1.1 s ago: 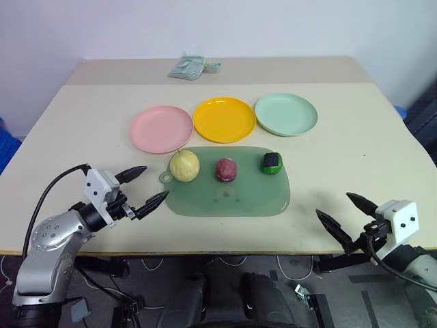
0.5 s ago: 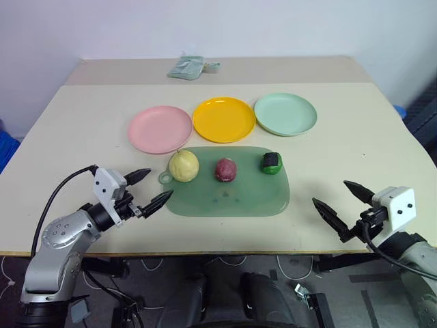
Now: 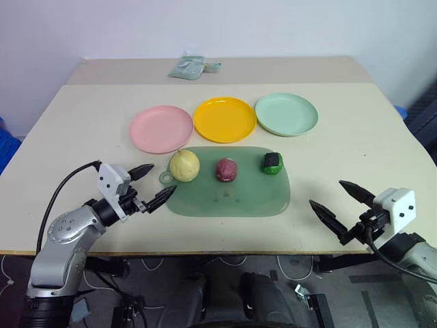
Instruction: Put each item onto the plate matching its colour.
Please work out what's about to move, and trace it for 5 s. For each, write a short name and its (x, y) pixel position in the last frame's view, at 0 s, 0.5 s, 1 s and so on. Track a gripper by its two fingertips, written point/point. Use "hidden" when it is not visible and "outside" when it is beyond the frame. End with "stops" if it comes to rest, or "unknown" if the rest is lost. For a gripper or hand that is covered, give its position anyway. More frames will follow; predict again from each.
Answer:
pale yellow pear: (184, 165) (183, 164) (182, 156) (195, 129) (223, 113) (224, 122) stops
reddish purple round fruit: (226, 169) (226, 169) (227, 169) (230, 169) (230, 169) (230, 169) (230, 169) (230, 169) (231, 166) (234, 156) (233, 154)
left gripper: (154, 165)/(177, 185) (164, 156)/(185, 172) (175, 146)/(194, 157) (188, 120)/(207, 128) (216, 105)/(236, 110) (208, 106)/(233, 111) (191, 117)/(214, 131) (184, 136)/(202, 157) (211, 149)/(224, 173) (225, 152)/(239, 175) (226, 146)/(241, 165)
right gripper: (309, 200)/(339, 180) (290, 199)/(314, 172) (275, 197)/(295, 165) (278, 191)/(302, 160) (281, 171)/(309, 142) (280, 172)/(308, 143) (269, 171)/(296, 143) (262, 174)/(286, 148) (272, 180)/(298, 155) (290, 197)/(319, 173) (298, 202)/(329, 179)

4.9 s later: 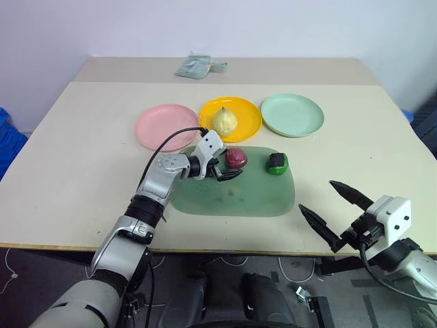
pale yellow pear: (224, 122) (223, 122) (226, 122) (223, 122) (224, 122) (222, 122) (220, 122) (219, 122) (216, 122) stops
reddish purple round fruit: (236, 159) (221, 136) (167, 126) (169, 137) (169, 137) (163, 139) (163, 139) (163, 139) (160, 141) (157, 141) (156, 141)
green fruit with black patch: (277, 163) (275, 163) (278, 164) (275, 163) (277, 163) (270, 158) (267, 152) (266, 146) (264, 144) (265, 140) (269, 128)
left gripper: (229, 149)/(243, 171) (216, 132)/(231, 141) (160, 121)/(178, 128) (162, 123)/(186, 137) (176, 144)/(192, 171) (174, 146)/(191, 173) (169, 148)/(189, 174) (169, 150)/(188, 176) (166, 151)/(187, 177) (166, 148)/(187, 173) (165, 143)/(187, 167)
right gripper: (298, 204)/(329, 180) (297, 194)/(328, 172) (289, 190)/(318, 165) (279, 187)/(305, 164) (262, 175)/(281, 156) (257, 164)/(273, 149) (251, 162)/(269, 144) (249, 153)/(265, 137) (251, 154)/(267, 139) (259, 141)/(278, 129) (270, 119)/(293, 107)

